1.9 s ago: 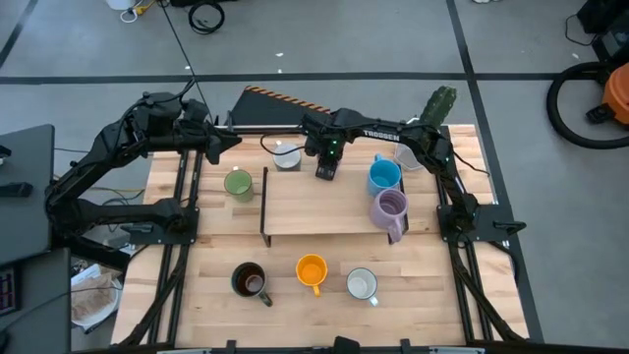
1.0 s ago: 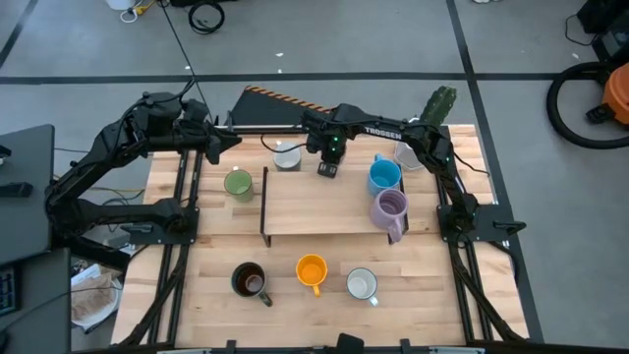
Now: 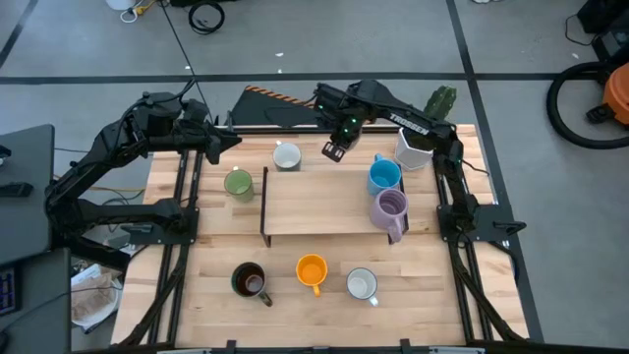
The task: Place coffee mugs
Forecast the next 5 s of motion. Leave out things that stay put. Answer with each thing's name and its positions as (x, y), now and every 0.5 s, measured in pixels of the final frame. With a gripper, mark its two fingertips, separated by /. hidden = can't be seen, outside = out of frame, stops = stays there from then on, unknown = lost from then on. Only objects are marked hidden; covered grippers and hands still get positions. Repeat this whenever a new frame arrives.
small dusky purple mug: (347, 136) (346, 149) (343, 168) (345, 174) stops
robot's right gripper: (339, 144)/(339, 144) (335, 159)/(335, 159) (332, 177)/(332, 177) (334, 186)/(335, 185) (334, 191)/(338, 185) (340, 180)/(346, 170) (333, 158)/(336, 148) (336, 161)/(337, 152) (340, 168)/(340, 158) (349, 169)/(348, 159) (351, 165)/(351, 156)

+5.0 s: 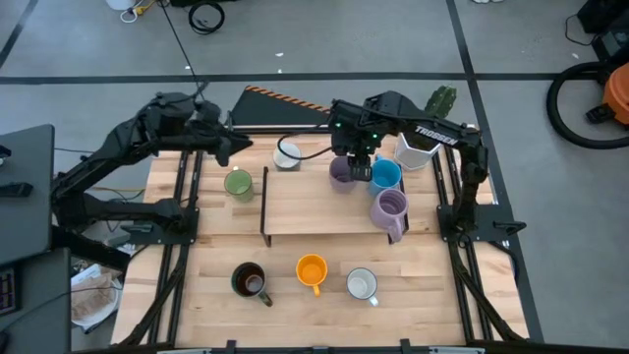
robot's left gripper: (250, 138)/(254, 142) (292, 152)/(294, 159) (318, 178)/(319, 186) (323, 175)/(325, 192) (335, 177)/(336, 195) (340, 174)/(341, 192) (331, 169)/(333, 187) (300, 151)/(307, 164) (295, 154)/(302, 164) (294, 158)/(299, 166) (298, 162)/(298, 163)
robot's right gripper: (351, 165)/(351, 156) (356, 147)/(358, 137) (365, 131)/(367, 120) (365, 132)/(368, 122) (362, 134)/(365, 124) (361, 135)/(364, 125) (361, 132)/(364, 122) (357, 123)/(360, 112) stops

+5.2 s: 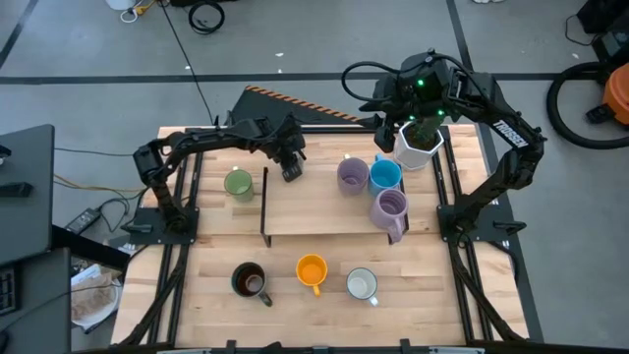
grey mug with white interior: (288, 158) (298, 141) (310, 136) (318, 168) stops
robot's left gripper: (297, 162)/(297, 163) (301, 146)/(301, 146) (309, 146)/(310, 146) (315, 176)/(315, 177) (317, 181)/(317, 182) (320, 180)/(320, 186) (324, 175)/(324, 185) (309, 146)/(310, 156) (301, 155)/(302, 163) (296, 161)/(298, 168) (301, 168)/(302, 175)
robot's right gripper: (356, 122)/(359, 111) (356, 122)/(359, 111) (356, 120)/(359, 109) (356, 120)/(359, 109) (356, 120)/(359, 109) (356, 120)/(359, 109) (356, 120)/(359, 109) (354, 131)/(357, 120) (348, 142)/(350, 133) (342, 145)/(342, 135) (340, 155)/(341, 146)

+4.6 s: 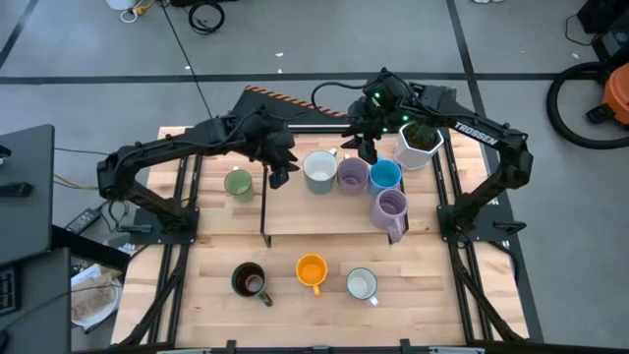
light green mug: (239, 185) (239, 185) (239, 185) (239, 185) (239, 185) (239, 185) (239, 185) (239, 185) (238, 184) (245, 168) (258, 144)
robot's left gripper: (298, 162)/(299, 169) (303, 170)/(304, 178) (307, 179)/(308, 186) (305, 176)/(306, 184) (271, 167)/(273, 174) (249, 175)/(251, 182) (242, 186)/(244, 193) (241, 189)/(243, 195) (242, 192)/(242, 192) (239, 172)/(239, 172) (246, 138)/(246, 138)
robot's right gripper: (341, 146)/(342, 137) (339, 154)/(340, 146) (334, 154)/(335, 146) (335, 145)/(336, 137) (347, 130)/(350, 122) stops

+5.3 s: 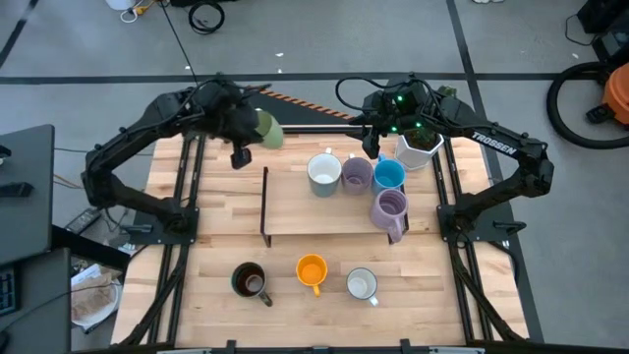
light green mug: (265, 129) (283, 164) (284, 175) stops
robot's left gripper: (263, 140)/(263, 140) (280, 171)/(280, 171) (283, 183)/(283, 183) (282, 184)/(282, 184) (283, 183)/(282, 186) (283, 174)/(283, 183) (265, 216)/(265, 225) (254, 263)/(258, 272) (255, 281)/(263, 286) (261, 283)/(269, 286) (260, 288)/(271, 292)
robot's right gripper: (345, 133)/(348, 124) (345, 131)/(348, 123) (345, 131)/(348, 122) (345, 131)/(348, 122) (345, 131)/(348, 122) (345, 132)/(347, 123) (344, 132)/(347, 124) (342, 139)/(344, 131) (340, 149)/(341, 140) stops

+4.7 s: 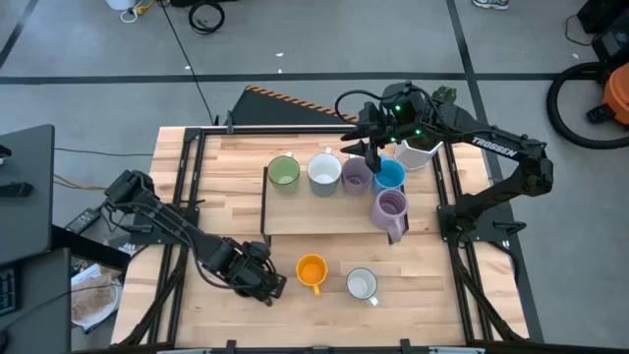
dark glossy mug: (251, 282) (248, 286) (244, 288) (253, 278) (277, 250) (286, 222) (287, 215) (287, 214) stops
robot's left gripper: (262, 284)/(271, 287) (261, 295)/(269, 298) (259, 301)/(260, 301) (266, 299)/(266, 300) (281, 250)/(281, 251) (294, 230)/(294, 232) (287, 229)/(288, 231) (287, 229)/(288, 231) (284, 224)/(287, 231) (288, 216)/(293, 226) (295, 209)/(300, 220)
robot's right gripper: (340, 150)/(341, 140) (340, 150)/(341, 140) (340, 151)/(340, 141) (339, 149)/(340, 139) (351, 136)/(352, 125) (364, 126)/(366, 116) (364, 127)/(366, 117) stops

